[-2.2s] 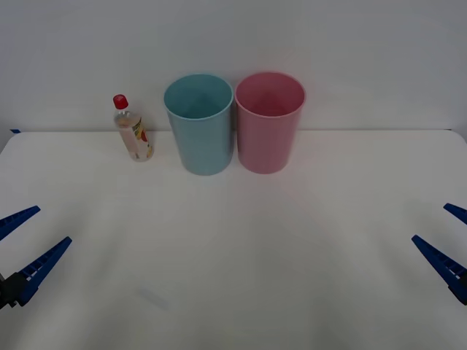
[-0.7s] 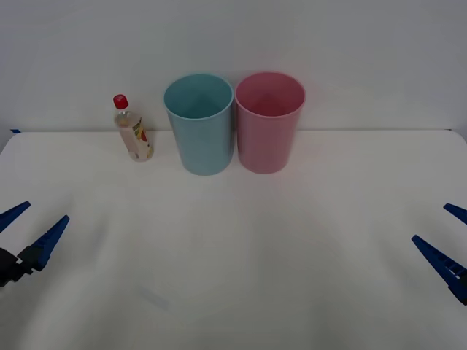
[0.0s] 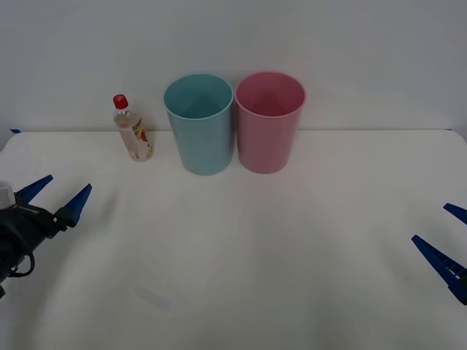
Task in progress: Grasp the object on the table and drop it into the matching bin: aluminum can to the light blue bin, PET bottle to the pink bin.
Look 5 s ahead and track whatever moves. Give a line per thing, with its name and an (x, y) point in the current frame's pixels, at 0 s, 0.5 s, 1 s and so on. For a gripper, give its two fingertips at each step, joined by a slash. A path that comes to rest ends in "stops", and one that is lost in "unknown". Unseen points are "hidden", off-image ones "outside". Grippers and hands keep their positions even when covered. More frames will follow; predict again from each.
PET bottle with red cap: (133, 130) (133, 130) (133, 130) (133, 130) (133, 130) (133, 130) (133, 130) (133, 129) (129, 128) (102, 126) (78, 121)
robot's left gripper: (86, 188)/(50, 179) (104, 170)/(69, 164) (121, 156)/(85, 152) (133, 146)/(98, 142) (142, 136)/(107, 132) (147, 124)/(112, 122) (152, 122)/(117, 120) (140, 122)/(128, 121) (136, 120)/(127, 120) (110, 116)/(102, 115) (87, 116)/(78, 115)

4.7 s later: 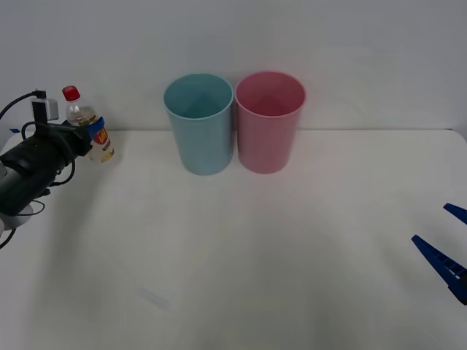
PET bottle with red cap: (90, 126) (68, 116) (49, 97) (55, 69) (101, 46) (155, 26) (203, 19) (246, 17) (271, 26) (280, 39) (276, 73)
robot's left gripper: (98, 117)/(89, 116) (77, 108)/(68, 108) (55, 86)/(46, 86) (59, 62)/(50, 61) (108, 29)/(99, 28) (163, 11)/(153, 10) (212, 4)/(203, 2) (257, 5)/(247, 3) (287, 16)/(277, 13) (299, 24)/(282, 17) (308, 26)/(268, 11)

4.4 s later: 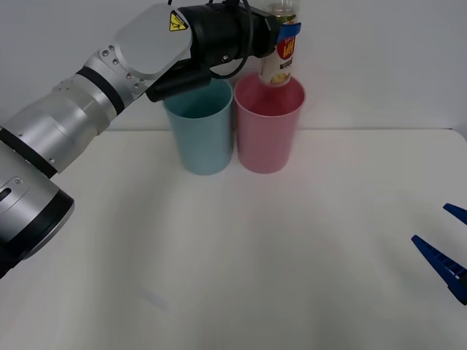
PET bottle with red cap: (281, 33) (277, 66) (273, 99) (270, 121) stops
robot's left gripper: (296, 22)/(284, 17) (310, 27)/(270, 11) (287, 17)/(247, 5) (249, 14)/(212, 7) (198, 31)/(164, 21) (140, 58)/(106, 46) (90, 102)/(54, 82) (53, 148)/(13, 121) (30, 187)/outside (4, 225)/outside (10, 255)/outside

